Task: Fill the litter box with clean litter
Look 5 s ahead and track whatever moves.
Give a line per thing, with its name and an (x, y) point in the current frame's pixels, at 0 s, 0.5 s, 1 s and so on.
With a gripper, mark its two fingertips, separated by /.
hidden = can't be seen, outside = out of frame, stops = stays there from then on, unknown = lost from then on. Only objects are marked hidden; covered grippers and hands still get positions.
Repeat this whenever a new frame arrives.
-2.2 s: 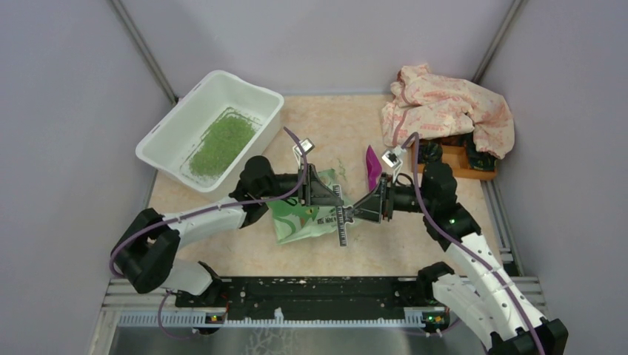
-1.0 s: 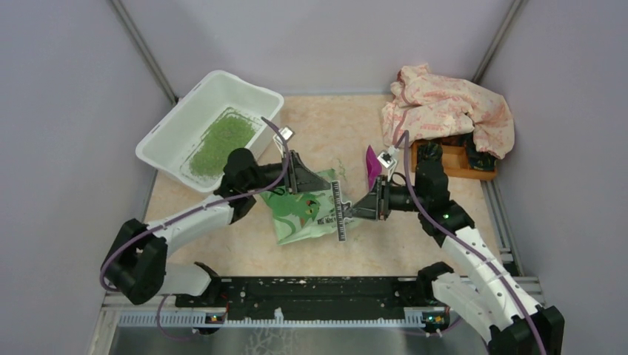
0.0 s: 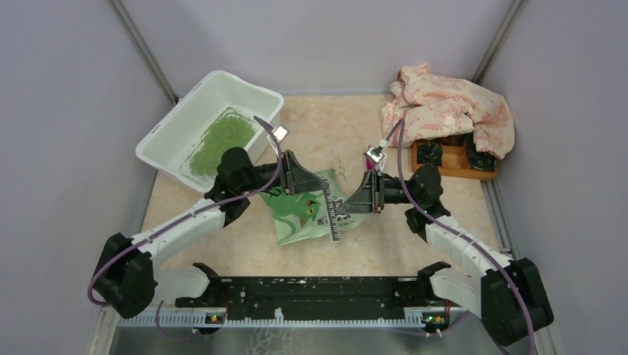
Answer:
black and white bag clip: (332, 210) (329, 213) (329, 214) (325, 199) (367, 198) (387, 209) (392, 208) (391, 204) (386, 204) (390, 203) (391, 202)
robot's left gripper: (327, 184)/(328, 185) (318, 179)/(319, 181) (302, 173)/(301, 178) (299, 187)/(303, 190) (306, 214)/(315, 216) (289, 218)/(301, 220) (286, 220)/(298, 222) stops
robot's right gripper: (338, 209)/(337, 208) (335, 212)/(333, 213) (334, 213)/(332, 214) (330, 197)/(330, 197) (371, 203)/(374, 205) (393, 212)/(396, 215) (397, 208)/(399, 212) (396, 204)/(398, 208) (389, 204)/(391, 208) (393, 200)/(395, 204) (394, 202)/(397, 206)

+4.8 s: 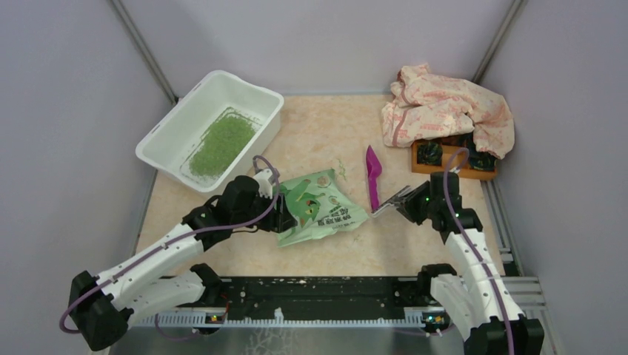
black and white bag clip: (391, 202) (391, 203) (389, 206) (383, 205) (377, 205) (371, 206) (367, 210) (368, 213) (366, 218) stops
robot's right gripper: (394, 202)/(397, 206) (393, 203)/(396, 207) (392, 206)/(394, 210) (386, 206)/(388, 209) (381, 205)/(383, 209) (374, 210)/(376, 213) (368, 212)/(371, 216) (370, 215)/(372, 219) (369, 221)/(372, 225) stops

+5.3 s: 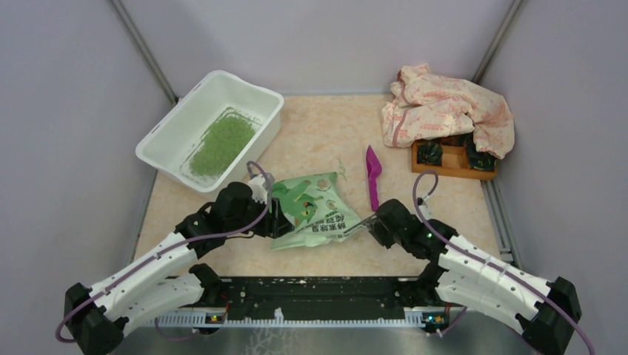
robot's left gripper: (282, 224)/(294, 227) (283, 224)/(294, 228) (282, 225)/(294, 228) (272, 240)/(292, 234) (263, 265)/(284, 249) (257, 274)/(279, 254) (262, 260)/(281, 239) (264, 263)/(283, 242) (270, 253)/(280, 240) (273, 251)/(277, 246) (276, 251)/(279, 247)

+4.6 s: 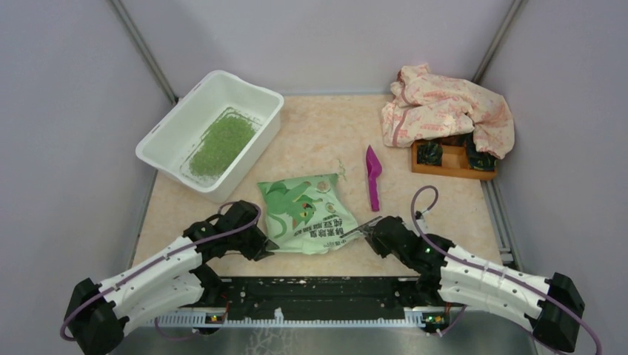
black and white bag clip: (361, 228) (362, 228) (365, 224) (367, 222) stops
robot's left gripper: (274, 251)/(277, 247) (277, 252)/(280, 248) (281, 249)/(284, 245) (284, 249)/(287, 245) (286, 249)/(289, 245) (287, 249)/(290, 245) (290, 249)/(294, 245) (293, 251)/(297, 247) (291, 255)/(294, 251) (290, 256)/(294, 253) (295, 257)/(299, 254)
robot's right gripper: (364, 231)/(366, 235) (366, 231)/(368, 235) (368, 227)/(371, 231) stops

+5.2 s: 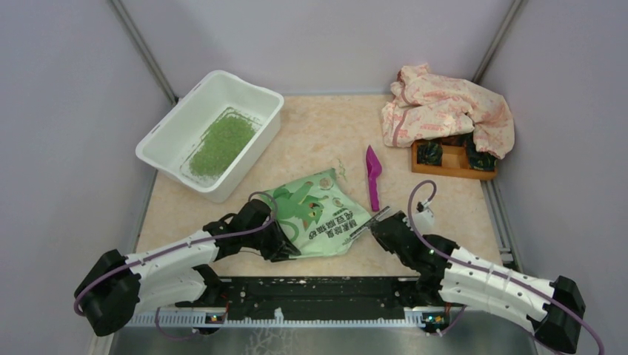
green litter bag: (314, 214) (315, 214) (316, 213) (316, 213) (316, 213) (317, 212) (322, 201) (329, 188) (333, 207) stops
black and white bag clip: (370, 222) (369, 222) (367, 221) (367, 221) (367, 220) (369, 219) (374, 202) (382, 181) (386, 196) (387, 199) (384, 186)
robot's left gripper: (296, 257)/(300, 253) (299, 255)/(303, 252) (301, 255)/(305, 252) (303, 255)/(306, 251) (303, 254)/(307, 251) (305, 253)/(308, 249) (312, 234)/(315, 230) (314, 209)/(318, 205) (310, 168)/(313, 163) (302, 179)/(311, 169) (299, 179)/(308, 171)
robot's right gripper: (372, 226)/(375, 229) (371, 225)/(374, 229) (368, 224)/(371, 228) (367, 224)/(370, 227) (368, 225)/(371, 228) (365, 223)/(371, 230) (356, 208)/(367, 214) (369, 179)/(386, 183) (370, 185)/(389, 187) (370, 237)/(386, 244) (358, 229)/(367, 238)

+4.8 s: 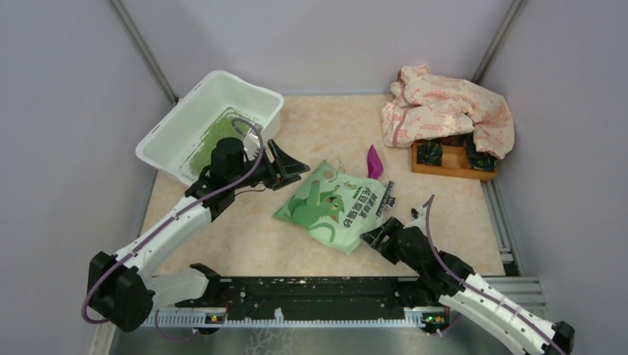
green litter bag: (333, 207) (332, 201) (340, 204) (325, 206) (316, 205) (322, 204) (328, 200) (330, 206) (332, 211) (332, 215) (341, 249)
black and white bag clip: (387, 199) (381, 171) hidden hidden (274, 165) (277, 174) (283, 175) (288, 185) (290, 193) (289, 200) (304, 270)
purple scoop: (374, 176) hidden (379, 178) hidden (397, 168) stops
robot's left gripper: (300, 176)/(309, 167) (300, 179)/(308, 171) (285, 171)/(292, 162) (266, 170)/(272, 161) (255, 170)/(260, 160) (254, 193)/(257, 183) stops
robot's right gripper: (362, 235)/(374, 244) (353, 229)/(357, 231) (336, 184)/(337, 184) (327, 187)/(327, 187) (327, 179)/(327, 179) (333, 179)/(334, 178) (340, 166)/(340, 165) (344, 173)/(344, 172) (343, 194)/(348, 183) (338, 197)/(343, 180) (308, 214)/(309, 195)

